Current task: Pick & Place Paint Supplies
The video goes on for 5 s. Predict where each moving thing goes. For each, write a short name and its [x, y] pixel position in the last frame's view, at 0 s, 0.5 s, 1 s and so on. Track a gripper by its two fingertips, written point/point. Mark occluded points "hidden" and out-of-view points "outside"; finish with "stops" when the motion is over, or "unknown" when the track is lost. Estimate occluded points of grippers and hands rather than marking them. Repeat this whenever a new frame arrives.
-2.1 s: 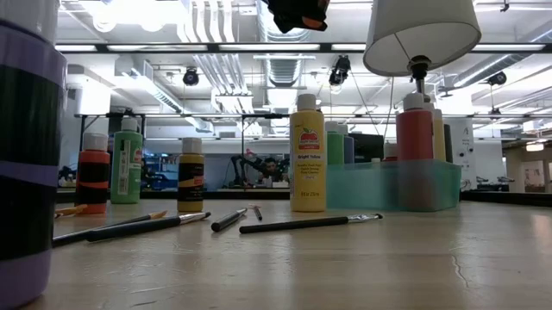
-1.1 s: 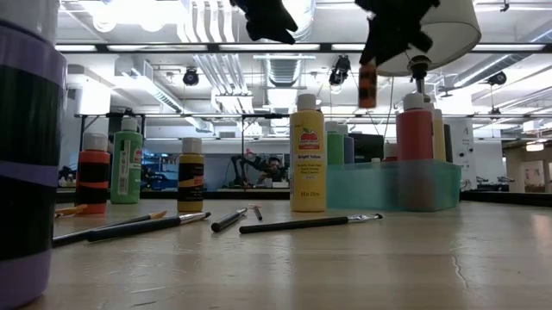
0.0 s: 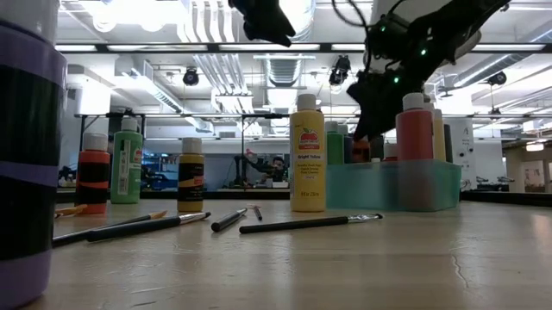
small orange paint bottle with black tape: [361, 157] [361, 177] stops
robot's left gripper: [287, 44]/[291, 34] [286, 45]/[290, 35] [286, 45]/[290, 35] [286, 45]/[290, 35] [278, 51]/[281, 41] [222, 30]/[217, 13] [188, 30]/[176, 7] [175, 103]/[156, 90] [181, 142]/[168, 132] [186, 161]/[177, 151] [199, 181]/[190, 173]
robot's right gripper: [354, 142]/[360, 143] [354, 161]/[359, 161] [351, 164]/[358, 164] [350, 163]/[359, 164] [355, 129]/[367, 132] [366, 54]/[373, 60] [354, 5]/[357, 10] [345, 6]/[347, 9] stops

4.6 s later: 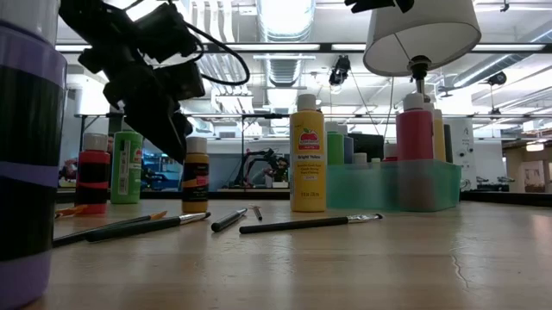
small yellow paint bottle with black tape: [195, 176] [193, 168] [192, 161] [196, 132] [230, 40] [264, 6] [282, 7] [290, 4] [296, 3] [303, 3] [303, 3]
robot's left gripper: [191, 163]/[182, 153] [200, 185]/[191, 178] [204, 191]/[198, 186] [198, 149]/[192, 144] [244, 32]/[240, 19] [269, 21]/[269, 8] [286, 9]/outside [294, 12]/[294, 1] [303, 6]/outside stops
robot's right gripper: [345, 5]/[351, 12] [346, 7]/[350, 11] [347, 8]/[349, 11] [346, 6]/[349, 11] outside/[341, 2] outside outside outside outside outside outside

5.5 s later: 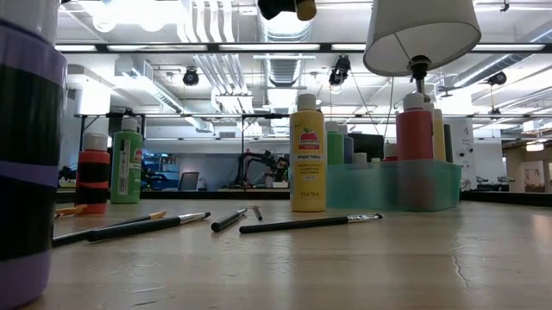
small yellow paint bottle with black tape: [303, 3] [319, 5] [370, 159] [378, 198] stops
robot's left gripper: [303, 10]/outside [294, 8]/outside [283, 15]/outside [281, 12]/outside [273, 18]/[278, 5] [272, 9]/outside [249, 22]/[256, 13] [214, 19]/[221, 13] [214, 26]/[221, 21] stops
robot's right gripper: outside outside [342, 6]/[342, 6] [365, 1]/[365, 1] outside [355, 8]/[355, 8] [337, 19]/[337, 19] [328, 48]/[328, 48] [343, 78]/[344, 78] [362, 100]/[364, 102] [360, 118]/[370, 121]

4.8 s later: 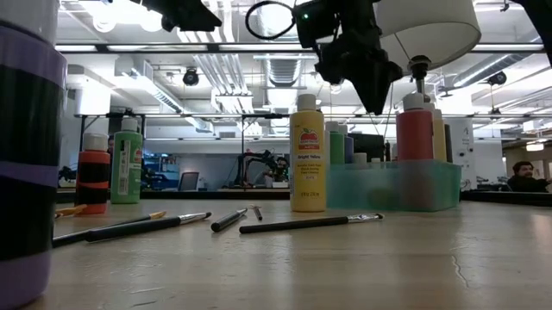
robot's right gripper: [372, 113]/[379, 115] [351, 133]/[364, 136] [350, 148]/[365, 148] [340, 133]/[356, 135] [347, 144]/[363, 143] [364, 160]/[383, 156] [353, 143]/[369, 143] [371, 77]/[379, 83] [400, 65]/[400, 75] [416, 76]/[409, 87] [423, 91]/[413, 103]

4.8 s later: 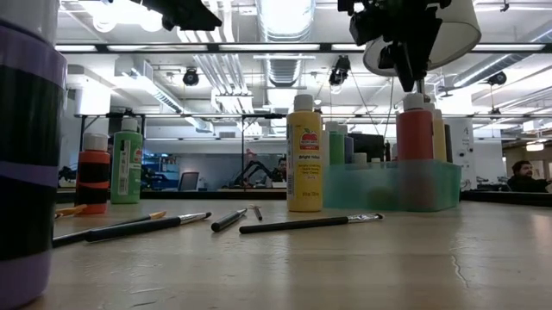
large red paint bottle: [416, 153] [416, 153] [415, 153] [412, 141] [411, 89] [480, 45] hidden hidden hidden hidden hidden
robot's right gripper: [417, 81]/[409, 92] [421, 107]/[411, 117] [418, 110]/[413, 116] [412, 101]/[409, 107] [408, 40]/[406, 49] outside/[487, 1] outside outside outside outside [447, 3]/[459, 21]

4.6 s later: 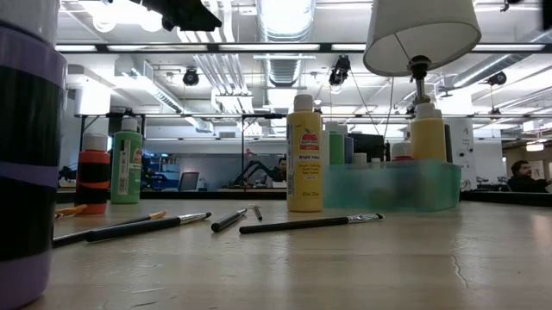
small red paint bottle with black tape: [403, 176] [403, 176] [403, 176] [403, 176] [403, 176] [405, 176] [412, 169] [438, 138] [464, 106] [477, 77] [433, 74]
robot's right gripper: [547, 30]/outside [429, 1]/[439, 18] [393, 60]/[386, 68] [392, 97]/[379, 102] [406, 129]/[391, 132] [412, 151]/[398, 153] [412, 157]/[404, 158] [400, 120]/[393, 122] [408, 40]/[402, 48] [500, 57]/[493, 65] [429, 52]/[427, 60]

